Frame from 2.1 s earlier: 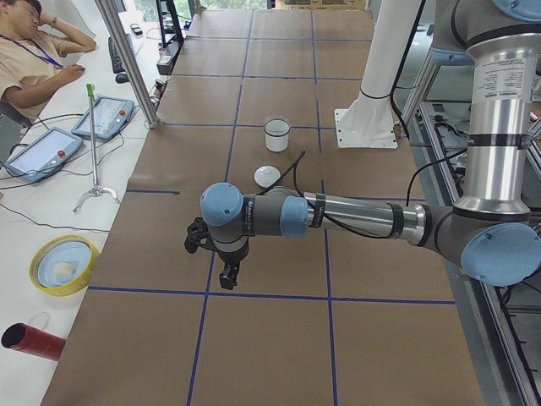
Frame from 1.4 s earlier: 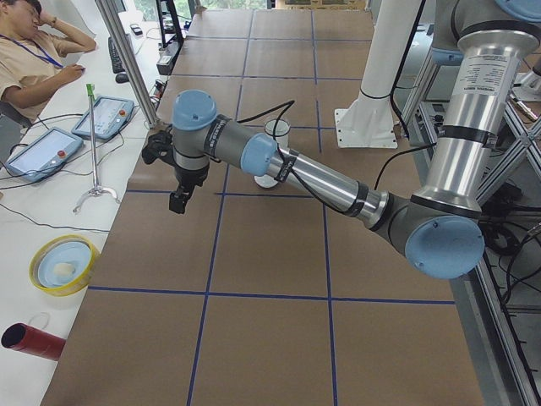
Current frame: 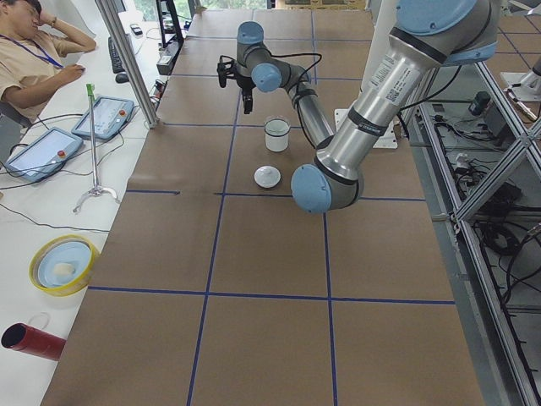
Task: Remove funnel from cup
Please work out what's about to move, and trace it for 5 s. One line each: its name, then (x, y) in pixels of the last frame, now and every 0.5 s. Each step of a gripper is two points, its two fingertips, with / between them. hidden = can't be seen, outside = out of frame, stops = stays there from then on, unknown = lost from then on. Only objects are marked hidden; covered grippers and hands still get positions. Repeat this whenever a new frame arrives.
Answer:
clear funnel: (277, 126) (277, 126) (277, 126) (277, 126) (277, 126) (277, 125) (278, 120) (265, 118) (238, 119) (212, 120) (196, 126)
black robot gripper: (246, 114)/(249, 113) (255, 116)/(258, 114) (265, 119)/(267, 116) (274, 121)/(276, 117) (275, 121)/(277, 118) (275, 119)/(277, 118) (275, 112)/(277, 110) (260, 109)/(262, 107) (231, 109)/(234, 107) (203, 110)/(205, 108) (186, 116)/(188, 113)

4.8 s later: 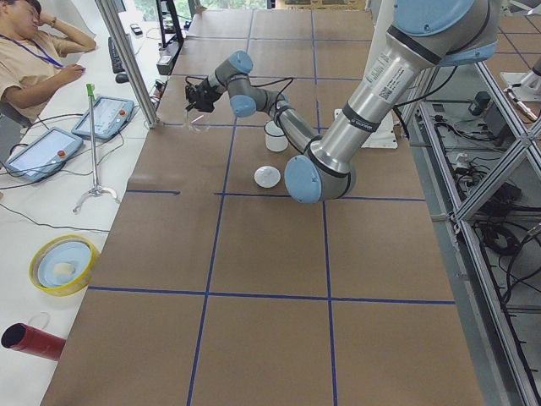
clear funnel: (197, 121) (196, 133) (194, 145) (193, 157) stops
black robot gripper: (186, 110)/(188, 108) (185, 124)/(186, 119) (184, 138)/(184, 131) (184, 152)/(182, 142) (208, 150)/(210, 144) (233, 149)/(238, 147) (246, 160)/(247, 156) (256, 169)/(257, 165) (264, 178)/(265, 173) stops

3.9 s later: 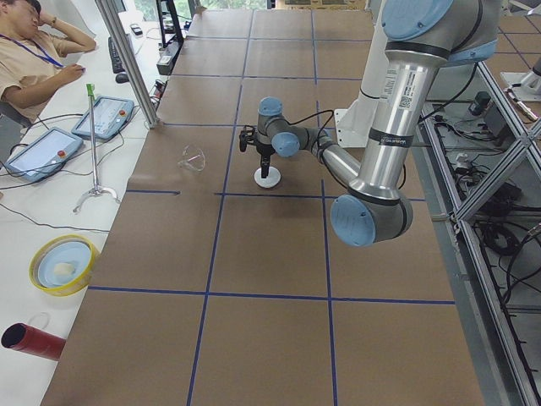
white round lid: (267, 176) (267, 176) (267, 176) (269, 165) (272, 141) (275, 124) (277, 120) (280, 123) stops
black robot gripper: (264, 178)/(265, 173) (264, 177)/(266, 173) (265, 176)/(267, 173) (267, 164)/(269, 161) (271, 139)/(272, 137) (273, 122)/(275, 120) (275, 118)/(278, 116) (279, 122)/(281, 119) stops

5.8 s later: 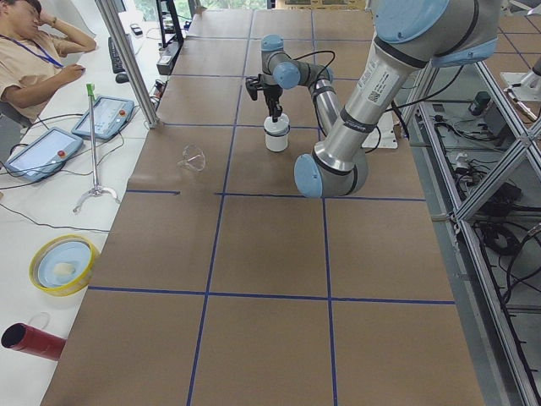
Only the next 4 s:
black robot gripper: (274, 122)/(277, 119) (274, 123)/(278, 119) (275, 124)/(280, 119) (270, 131)/(276, 126) (242, 169)/(248, 166) (214, 207)/(221, 207) (200, 239)/(208, 241) (212, 262)/(218, 263) (224, 286)/(229, 286)

